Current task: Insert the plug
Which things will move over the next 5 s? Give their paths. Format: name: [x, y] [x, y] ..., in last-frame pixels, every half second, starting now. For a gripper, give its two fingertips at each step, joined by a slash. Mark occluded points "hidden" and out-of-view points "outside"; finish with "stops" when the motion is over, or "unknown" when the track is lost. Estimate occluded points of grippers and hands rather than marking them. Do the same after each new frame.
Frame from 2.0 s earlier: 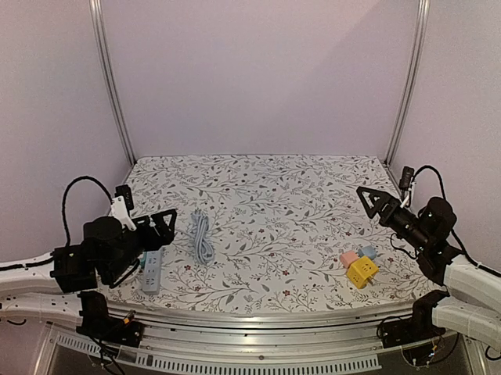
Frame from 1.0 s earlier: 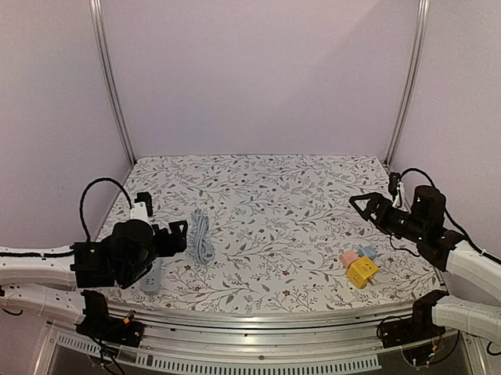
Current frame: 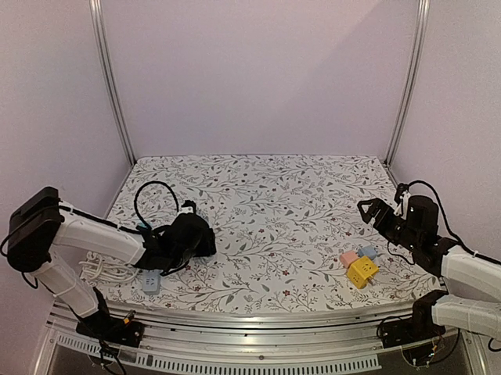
grey-blue power strip: [153, 269] [157, 269] [170, 265] [186, 259] [209, 253] [239, 245] [249, 241] stops
bundled grey-blue cord: hidden [211, 238] [232, 236] [254, 233] [282, 236] [310, 239] [320, 242] stops
robot's left gripper: [192, 237]/[213, 235] [207, 240]/[211, 239] [226, 234]/[231, 234] [249, 227]/[254, 227] [280, 229]/[284, 230] [311, 232]/[315, 234] [318, 234]/[329, 238] [308, 224]/[330, 233] [250, 212]/[283, 224] [183, 211]/[217, 216] [166, 215]/[198, 215]
robot's right gripper: [360, 203]/[377, 218] [359, 206]/[375, 221] [361, 203]/[377, 218] [362, 202]/[378, 217] [365, 200]/[381, 216] [375, 200]/[390, 217] [379, 200]/[393, 217] [377, 201]/[392, 219] [369, 206]/[385, 222] [359, 206]/[374, 219] [346, 206]/[366, 217]

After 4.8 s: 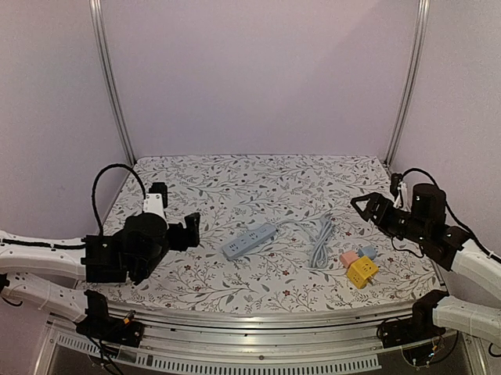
pink plug: [349, 259] [349, 259] [349, 259] [349, 259] [349, 259] [350, 258] [347, 254] [332, 238] hidden [259, 257] [260, 260]
robot's left gripper: [165, 214]/[198, 215] [167, 219]/[199, 221] [168, 220]/[200, 222] [169, 220]/[200, 221] [169, 220]/[200, 221] [171, 221]/[202, 223] [171, 221]/[202, 223] [170, 220]/[201, 222] [151, 216]/[180, 213] stops
robot's right gripper: [352, 201]/[369, 214] [340, 216]/[365, 226] [331, 237]/[360, 241] [334, 246]/[362, 247] [333, 245]/[360, 243] [339, 257]/[362, 254] [338, 254]/[357, 251] [332, 234]/[351, 232] [267, 233]/[288, 230] [250, 257]/[270, 253] [248, 259]/[273, 255]

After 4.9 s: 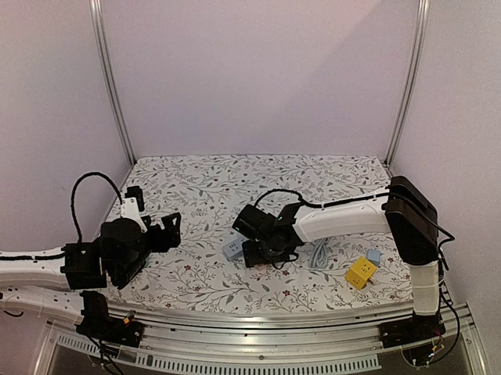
pink plug: [260, 260] [260, 261] [261, 261] [261, 261] [261, 260] [262, 259] [256, 263] [251, 265] [247, 266] [244, 270] [243, 270]
robot's left gripper: [150, 218]/[179, 215] [159, 218]/[189, 218] [197, 232]/[223, 244] [237, 247]/[256, 266] [248, 253]/[263, 269] [254, 255]/[263, 265] [254, 257]/[263, 266] [243, 260]/[252, 271] [240, 260]/[247, 273] [237, 266]/[242, 281] [236, 260]/[242, 277]
robot's right gripper: [249, 259]/[273, 255] [246, 254]/[277, 245] [262, 233]/[295, 224] [285, 218]/[318, 212] [296, 208]/[329, 205] [295, 209]/[328, 206] [294, 210]/[326, 207] [287, 213]/[317, 210] [278, 221]/[301, 217] [272, 230]/[288, 224] [275, 236]/[284, 229]

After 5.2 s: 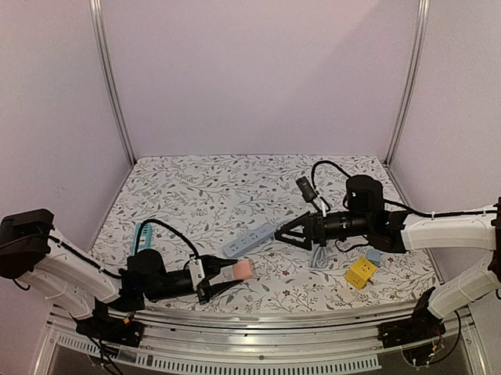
pink plug: [243, 270] [251, 260] [262, 255] [265, 253] [265, 253] [269, 243] [280, 233] [286, 237] [284, 240] stops
robot's left gripper: [238, 263]/[243, 281] [245, 252]/[251, 270] [256, 247]/[262, 264] [258, 247]/[263, 263] [253, 233]/[268, 270] [241, 224]/[262, 262] [224, 208]/[242, 236] [247, 222]/[252, 245] [268, 223]/[267, 241] [276, 234]/[276, 249] [281, 240]/[281, 251]
robot's right gripper: [276, 236]/[282, 230] [268, 248]/[273, 244] [265, 251]/[267, 249] [264, 252]/[267, 251] [264, 253]/[266, 252] [272, 240]/[275, 238] [285, 232]/[286, 228] [290, 238]/[288, 233] [288, 241]/[287, 236] stops

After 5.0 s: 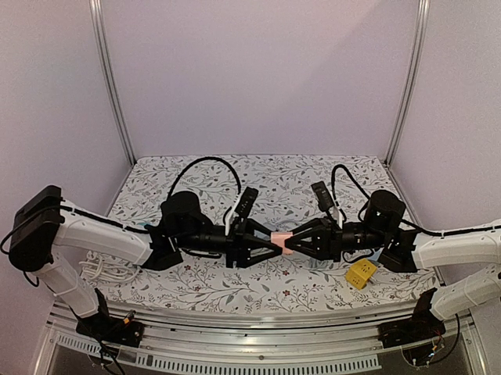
pink plug: [282, 242] [283, 243] [275, 237] hidden hidden hidden hidden [226, 238] [228, 240] stops
robot's left gripper: [282, 240]/[281, 251] [284, 242]/[284, 249] [275, 241]/[277, 248] [242, 224]/[249, 229] [221, 218]/[229, 224] [212, 233]/[218, 240] [221, 228]/[226, 236] [218, 233]/[222, 241] [222, 235]/[227, 243] stops
robot's right gripper: [286, 244]/[285, 239] [287, 243]/[286, 237] [292, 237]/[293, 220] [294, 227]/[301, 213] [295, 224]/[305, 211] [302, 220]/[313, 207] [308, 218]/[317, 205] stops

